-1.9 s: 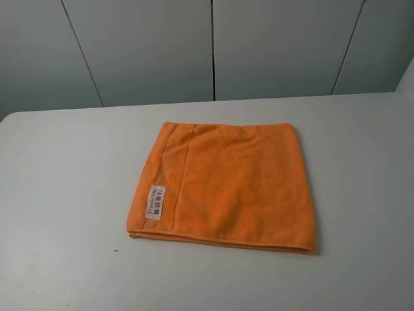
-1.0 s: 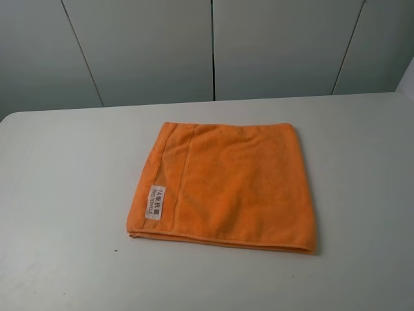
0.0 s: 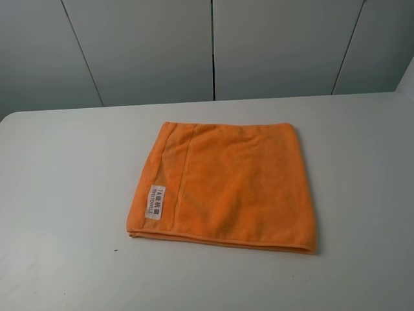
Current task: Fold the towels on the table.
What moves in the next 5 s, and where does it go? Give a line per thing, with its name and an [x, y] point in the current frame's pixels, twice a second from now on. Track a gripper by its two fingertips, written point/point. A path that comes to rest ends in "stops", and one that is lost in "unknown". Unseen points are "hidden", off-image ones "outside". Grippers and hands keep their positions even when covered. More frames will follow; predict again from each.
left gripper: outside outside outside [112, 190]/[109, 150] [124, 216]/[128, 180] [126, 231]/[135, 198] [130, 239]/[138, 205] [133, 246]/[141, 212] [136, 251]/[143, 217] [138, 253]/[144, 218] [138, 253]/[145, 219]
right gripper: outside outside outside [322, 241]/[338, 185] [285, 260]/[286, 202] [281, 264]/[280, 202] [285, 267]/[283, 210] [289, 270]/[286, 217] [291, 272]/[287, 222] [290, 275]/[287, 225] [289, 276]/[287, 227]

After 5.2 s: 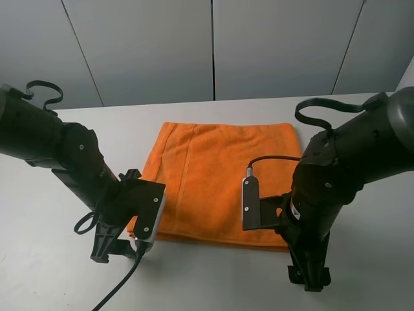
orange towel: [225, 185] [225, 187] [226, 189] [226, 189] [226, 180] [225, 169] [219, 159] [211, 146] [209, 137] [215, 137] [221, 138]
left gripper: [138, 253]/[145, 219] [144, 247]/[148, 222] [150, 239]/[152, 225] [155, 226]/[155, 222] [146, 210]/[147, 205] [144, 195]/[144, 190] [138, 166]/[137, 161] [135, 122]/[133, 118] [134, 115]/[133, 111] [146, 114]/[144, 110] [158, 113]/[156, 110]
right gripper: [289, 276]/[287, 227] [285, 270]/[284, 233] [281, 261]/[281, 238] [279, 239]/[279, 233] [284, 220]/[284, 214] [285, 189]/[285, 183] [280, 163]/[280, 157] [278, 133]/[278, 128] [277, 123]/[277, 118] [279, 121]/[279, 116] [281, 119]/[281, 114]

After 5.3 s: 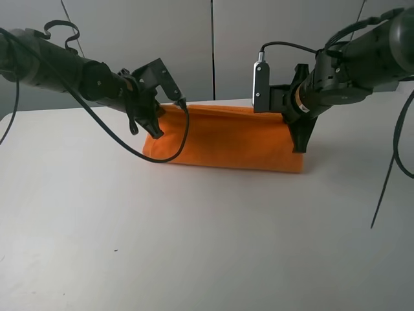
left gripper: [166, 113]/[164, 110] [168, 117]/[166, 114] [166, 121]/[160, 109] [168, 124]/[156, 109] [157, 135]/[140, 123] [149, 139]/[125, 129] [152, 150]/[129, 142] [153, 153]/[129, 146] stops
right gripper: [282, 117]/[282, 113] [279, 132]/[279, 127] [287, 143]/[284, 119] [284, 130]/[291, 104] [285, 143]/[312, 130] [277, 150]/[315, 147] [271, 146]/[314, 150] [275, 139]/[317, 147] [274, 138]/[314, 151] [267, 145]/[306, 159] [263, 143]/[302, 158]

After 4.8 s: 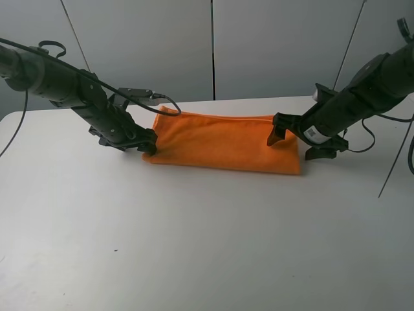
orange towel: [223, 142] [223, 142] [219, 141] [210, 137] [203, 134] [199, 136] [193, 137] [187, 139] [182, 139] [179, 140] [177, 141]
left gripper: [153, 154]/[129, 148] [153, 154]/[129, 148] [153, 154]/[128, 149] [153, 155]/[128, 149] [152, 156]/[128, 150] [152, 158]/[126, 152] [151, 158]/[126, 152] [151, 158]/[126, 152] [148, 152]/[123, 145] [141, 135]/[115, 126] [92, 80]/[55, 78]
right gripper: [268, 145]/[305, 159] [257, 141]/[297, 156] [257, 144]/[275, 146] [246, 130]/[256, 129] [233, 116]/[242, 115] [225, 123]/[234, 121] [208, 124]/[217, 122] [192, 126]/[200, 124] [182, 130]/[190, 127] [182, 136]/[191, 133] [164, 124]/[195, 133]

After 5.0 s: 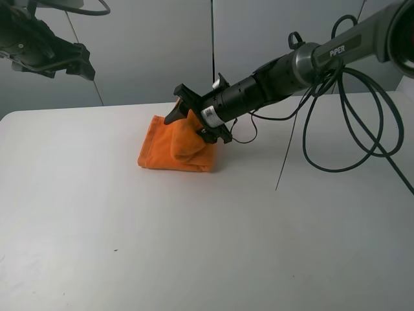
left gripper: [92, 80]/[55, 78] [86, 77]/[46, 75] [82, 75]/[41, 73] outside outside outside outside outside outside outside outside
right gripper: [164, 124]/[195, 133] [135, 110]/[170, 132] [150, 97]/[191, 121] [231, 86]/[280, 96] [280, 79]/[333, 82] outside outside outside outside outside outside

